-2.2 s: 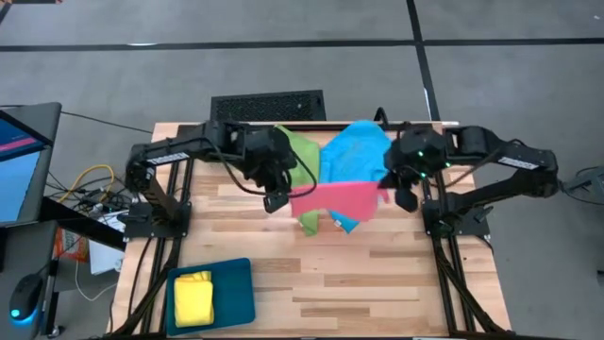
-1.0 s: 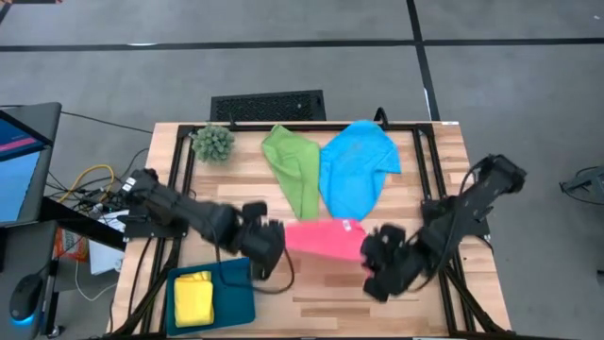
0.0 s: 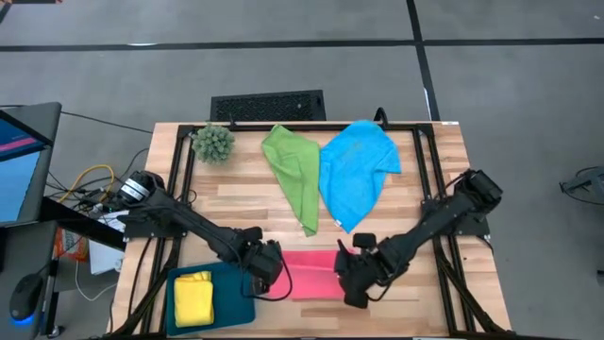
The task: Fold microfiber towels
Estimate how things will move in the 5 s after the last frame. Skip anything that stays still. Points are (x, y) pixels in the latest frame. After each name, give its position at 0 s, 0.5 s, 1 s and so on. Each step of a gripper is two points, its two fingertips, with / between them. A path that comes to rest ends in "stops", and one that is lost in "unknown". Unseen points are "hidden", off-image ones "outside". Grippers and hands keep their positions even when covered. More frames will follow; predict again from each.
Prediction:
robot's left gripper: (263, 265)/(263, 265) (271, 263)/(271, 263) (276, 271)/(276, 271) stops
robot's right gripper: (348, 274)/(348, 273) (355, 273)/(355, 271) (361, 285)/(361, 283) (365, 292)/(365, 288) (364, 290)/(364, 285) (359, 287)/(359, 282) (364, 288)/(364, 283) (364, 284)/(364, 281) (367, 285)/(367, 285) (363, 283)/(363, 280) (365, 285)/(365, 273)

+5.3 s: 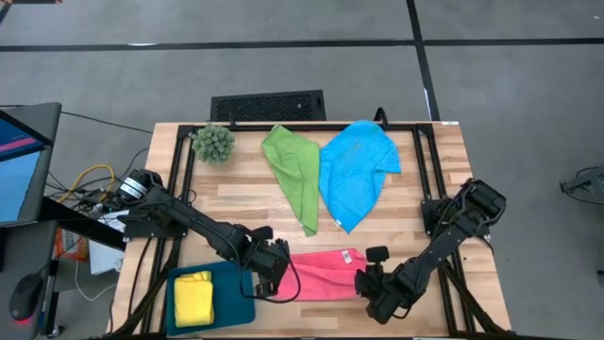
robot's right gripper: (363, 284)/(363, 274) (364, 284)/(364, 276) (362, 281)/(362, 280) (360, 272)/(360, 271) (359, 263)/(359, 262) (356, 258)/(356, 257) (355, 255)/(356, 253) (351, 249)/(353, 246) (353, 244)/(354, 242) (352, 243)/(353, 241) (350, 240)/(351, 237)

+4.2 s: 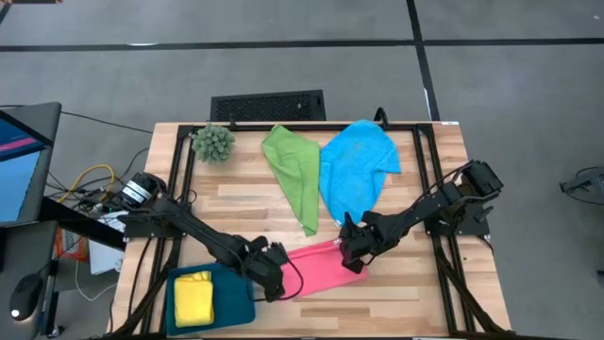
robot's right gripper: (352, 244)/(353, 242) (351, 243)/(353, 241) (347, 234)/(349, 231) (334, 255)/(334, 253) (335, 241)/(336, 240) (343, 227)/(344, 226) (362, 261)/(372, 254) (352, 266)/(364, 260) (358, 259)/(359, 259) (346, 265)/(346, 265) (335, 268)/(336, 268)

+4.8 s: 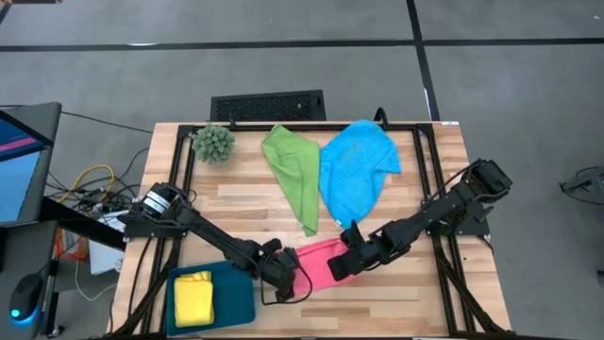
robot's left gripper: (292, 269)/(293, 274) (293, 269)/(294, 274) (294, 270)/(295, 275) (293, 271)/(295, 275) (294, 272)/(296, 276) (303, 269)/(304, 272) (301, 268)/(301, 269) (302, 267)/(302, 268) (308, 262)/(309, 262) (309, 264)/(309, 264) (290, 262)/(290, 262)
robot's right gripper: (339, 266)/(340, 266) (325, 273)/(327, 272) (316, 275)/(322, 270) (314, 272)/(323, 265) (321, 262)/(329, 256) (326, 263)/(335, 257) (328, 262)/(338, 256) (334, 263)/(338, 260) (329, 263)/(329, 263) (317, 272)/(317, 272) (315, 268)/(315, 268)

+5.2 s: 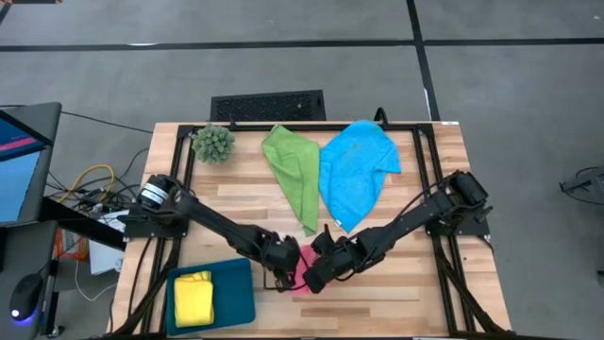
robot's left gripper: (290, 269)/(290, 269) (302, 269)/(302, 269) (284, 268)/(284, 268) (267, 280)/(267, 280) (268, 276)/(268, 276) (269, 274)/(269, 274) (271, 271)/(271, 271) (274, 267)/(274, 267) (290, 266)/(290, 266) (289, 262)/(289, 262) (289, 256)/(289, 256)
robot's right gripper: (313, 268)/(313, 268) (313, 267)/(313, 266) (307, 268)/(307, 267) (301, 271)/(302, 271) (294, 276)/(295, 275) (291, 279)/(296, 271) (305, 269)/(310, 260) (297, 282)/(300, 276) (294, 276)/(297, 271) (304, 284)/(307, 278) (308, 274)/(311, 269)

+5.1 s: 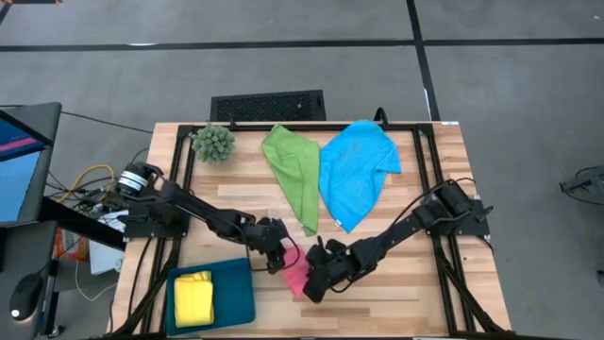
pink microfiber towel: (297, 270) (297, 272) (298, 271) (299, 270) (299, 270) (292, 269) (273, 265) (252, 268) (222, 297) (218, 290) (220, 292)
robot's left gripper: (287, 252)/(287, 252) (290, 264)/(290, 264) (291, 267)/(291, 267) (291, 261)/(291, 261) (291, 256)/(291, 256) (284, 259)/(284, 259) (260, 254)/(260, 254) (236, 238)/(236, 238) (230, 226)/(230, 226) stops
robot's right gripper: (307, 274)/(309, 269) (300, 285)/(302, 279) (303, 285)/(305, 279) (305, 287)/(307, 281) (312, 267)/(318, 258) (306, 267)/(312, 259) (299, 255)/(300, 254) (254, 262)/(254, 261) (227, 291)/(227, 291) (222, 287)/(222, 286) (219, 291)/(220, 290)

